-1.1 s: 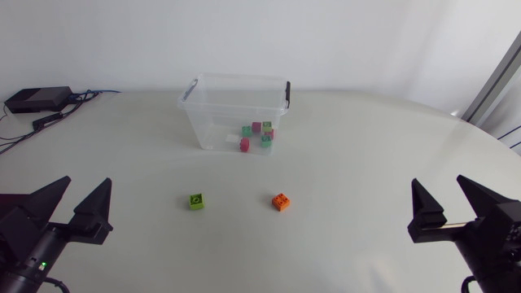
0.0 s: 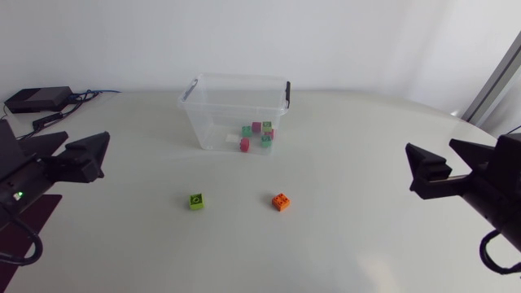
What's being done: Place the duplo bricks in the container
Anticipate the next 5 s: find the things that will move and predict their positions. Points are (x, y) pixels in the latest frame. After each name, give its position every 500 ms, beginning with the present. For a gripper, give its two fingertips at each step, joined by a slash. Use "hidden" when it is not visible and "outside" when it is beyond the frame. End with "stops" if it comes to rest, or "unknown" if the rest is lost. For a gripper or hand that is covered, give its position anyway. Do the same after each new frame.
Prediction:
lime green duplo brick: (196, 202) (196, 202) (196, 202) (196, 202) (189, 157) (182, 112) (205, 91) (217, 86) (229, 113) (235, 129) (235, 129)
orange duplo brick: (281, 202) (281, 202) (281, 202) (281, 202) (283, 227) (285, 253) (286, 252) (286, 252) (291, 243) (292, 195) (284, 146)
robot's left gripper: (72, 138)/(116, 140) (142, 160)/(174, 167) (181, 184)/(193, 211) (199, 202)/(201, 222) (199, 189)/(200, 201) (183, 109)/(188, 121) (207, 81)/(213, 89) (216, 80)/(222, 87) (213, 81)/(228, 96) (181, 34)/(207, 54) (124, 50)/(162, 72)
robot's right gripper: (400, 150)/(446, 146) (351, 156)/(387, 153) (307, 196)/(335, 185) (287, 211)/(314, 196) (271, 223)/(294, 202) (281, 261)/(289, 224) (283, 275)/(281, 234) (294, 276)/(286, 238) (292, 262)/(288, 249) (294, 213)/(294, 198) (282, 138)/(287, 127)

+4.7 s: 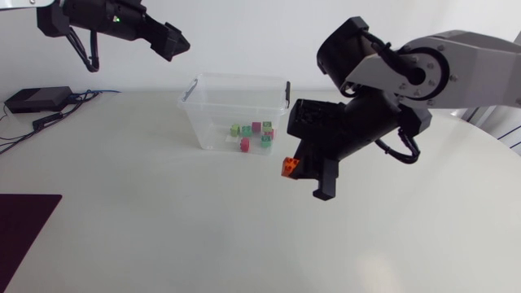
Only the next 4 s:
orange duplo brick: (291, 168) (279, 132) (268, 97) (263, 112) (259, 135) (252, 139) stops
dark green duplo brick: (266, 142) (266, 142) (266, 142) (261, 144) (256, 146) stops
robot's left gripper: (162, 34)/(191, 53) (106, 68)/(147, 91) (68, 117)/(117, 141) (41, 147)/(96, 166) (7, 163)/(69, 176) (15, 170)/(77, 182) (21, 166)/(82, 177) (47, 173)/(100, 180) (67, 181)/(112, 184)
robot's right gripper: (292, 182)/(294, 169) (277, 122)/(284, 112) (266, 101)/(274, 94) (260, 102)/(271, 94) (284, 77)/(318, 58) (370, 86)/(419, 69) (424, 125)/(482, 113) (418, 159)/(471, 155) (406, 183)/(452, 181)

